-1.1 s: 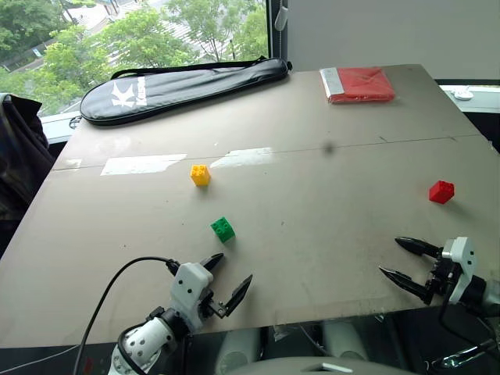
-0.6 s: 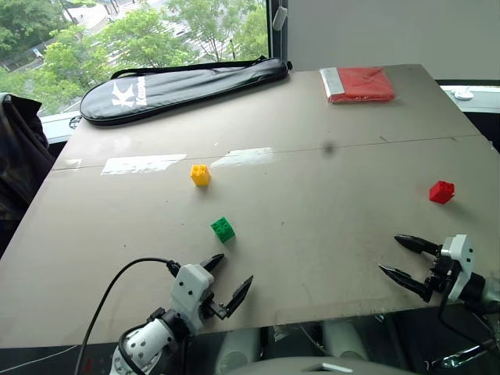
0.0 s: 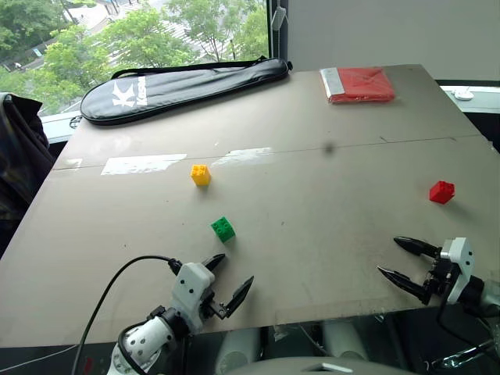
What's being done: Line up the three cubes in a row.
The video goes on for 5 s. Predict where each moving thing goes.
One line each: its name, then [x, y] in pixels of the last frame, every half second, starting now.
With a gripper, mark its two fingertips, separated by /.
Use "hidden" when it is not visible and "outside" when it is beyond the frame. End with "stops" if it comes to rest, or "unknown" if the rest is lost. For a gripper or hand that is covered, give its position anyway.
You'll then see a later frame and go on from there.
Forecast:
red block: [441, 192] [441, 191] [440, 190] [433, 190] [408, 192] [364, 196] [352, 197] [353, 198] [355, 198] stops
green block: [223, 230] hidden hidden hidden hidden hidden hidden [222, 227] [226, 226] [229, 225] [273, 215]
left gripper: [225, 254]/[254, 276] [251, 231]/[272, 261] [281, 203]/[294, 241] [290, 198]/[302, 237] [286, 199]/[300, 236] [279, 195]/[294, 229] [260, 190]/[282, 220] [242, 193]/[266, 217] [237, 205]/[256, 223] [233, 217]/[245, 229] [277, 210]/[284, 223]
right gripper: [393, 238]/[377, 266] [416, 220]/[398, 235] [446, 198]/[425, 195] [445, 189]/[422, 185] [418, 191]/[396, 189] [374, 195]/[352, 194] [364, 191]/[337, 198] [363, 193]/[336, 211] [359, 208]/[339, 238] [354, 224]/[342, 264] [363, 222]/[349, 260]

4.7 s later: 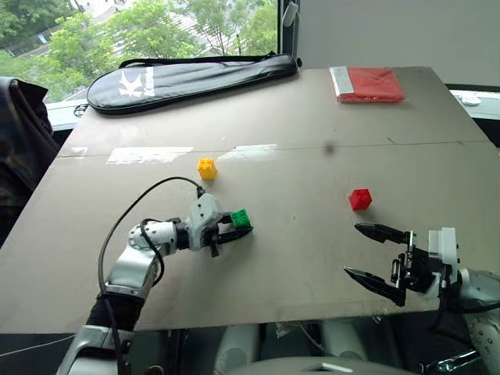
green block: [241, 220] [295, 211] [318, 205] stops
yellow block: [207, 169] [203, 169] [202, 170] [202, 170] [199, 170] [201, 170] [204, 169] [203, 169] [236, 185] [277, 200] [289, 203]
left gripper: [244, 214]/[253, 227] [299, 207]/[305, 221] [322, 201]/[327, 214] [320, 192]/[327, 214] [292, 192]/[301, 222] [228, 178]/[253, 195] [189, 168]/[220, 173] [192, 168]/[214, 171] [233, 182]/[245, 190] [278, 194]/[282, 208] [282, 199]/[287, 217]
right gripper: [354, 225]/[343, 267] [370, 219]/[354, 256] [380, 215]/[361, 248] [384, 214]/[363, 246] [380, 207]/[360, 241] [366, 192]/[350, 230] [357, 186]/[344, 225] [357, 191]/[343, 229] [363, 201]/[348, 237] [370, 211]/[353, 246] [375, 216]/[356, 249]

